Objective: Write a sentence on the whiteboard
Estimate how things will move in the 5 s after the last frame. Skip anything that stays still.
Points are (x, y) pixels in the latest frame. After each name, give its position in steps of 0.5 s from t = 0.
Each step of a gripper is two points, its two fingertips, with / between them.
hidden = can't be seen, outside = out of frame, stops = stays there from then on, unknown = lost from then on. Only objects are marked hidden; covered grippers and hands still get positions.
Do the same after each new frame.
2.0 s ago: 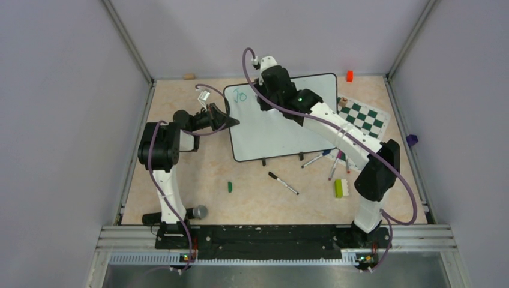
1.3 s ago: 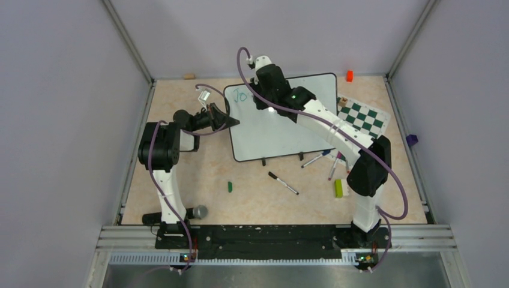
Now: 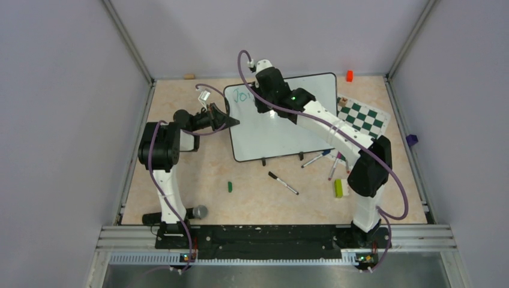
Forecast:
robot's right gripper: (258, 103)/(259, 102) (259, 103)/(260, 103) (260, 98)/(261, 98) (260, 98)/(261, 97) (260, 102)/(261, 102) (260, 109)/(261, 109) (259, 112)/(260, 112) (254, 110)/(255, 110) (263, 105)/(264, 105) (269, 99)/(270, 99) (268, 96)/(269, 96)

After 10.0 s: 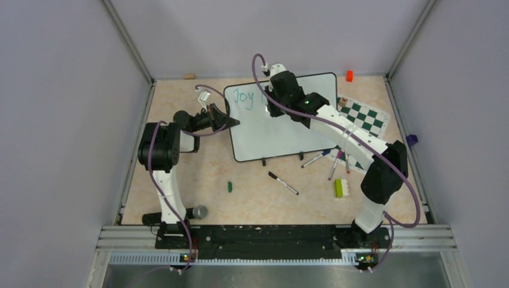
robot's right gripper: (270, 107)/(271, 107) (276, 102)/(278, 101) (277, 96)/(278, 96) (275, 94)/(276, 94) (273, 96)/(274, 96) (272, 100)/(273, 99) (274, 100)/(275, 99) (277, 103)/(278, 102) (273, 105)/(274, 105) (282, 108)/(283, 108) (277, 118)/(278, 118)

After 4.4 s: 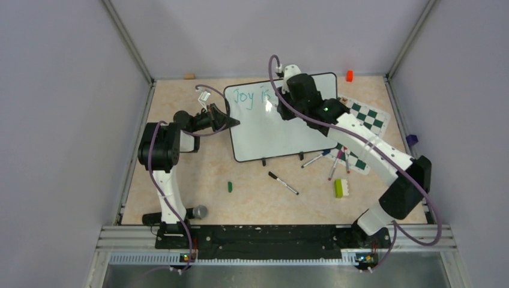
green marker: (279, 108) (278, 115) (276, 114) (277, 97) (278, 114) (262, 115) hidden hidden hidden hidden hidden
robot's right gripper: (280, 108)/(281, 108) (280, 116)/(281, 115) (275, 116)/(276, 116) (278, 86)/(279, 86) (278, 114)/(279, 114) (261, 125)/(263, 125) (258, 125)/(259, 125) stops

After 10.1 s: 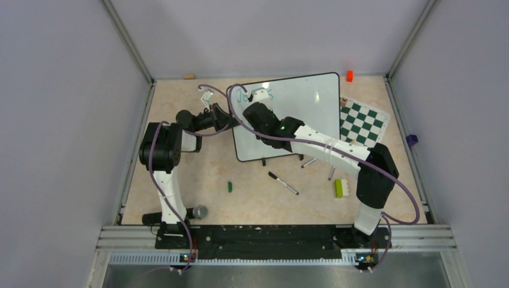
robot's right gripper: (262, 126)/(263, 126) (259, 129)/(260, 128) (263, 129)/(265, 129) (269, 125)/(270, 125) (270, 117)/(271, 117) (265, 124)/(266, 124) (269, 124)/(270, 124) (268, 126)/(269, 125) (267, 129)/(268, 128) (267, 127)/(268, 126) (267, 124)/(268, 124)

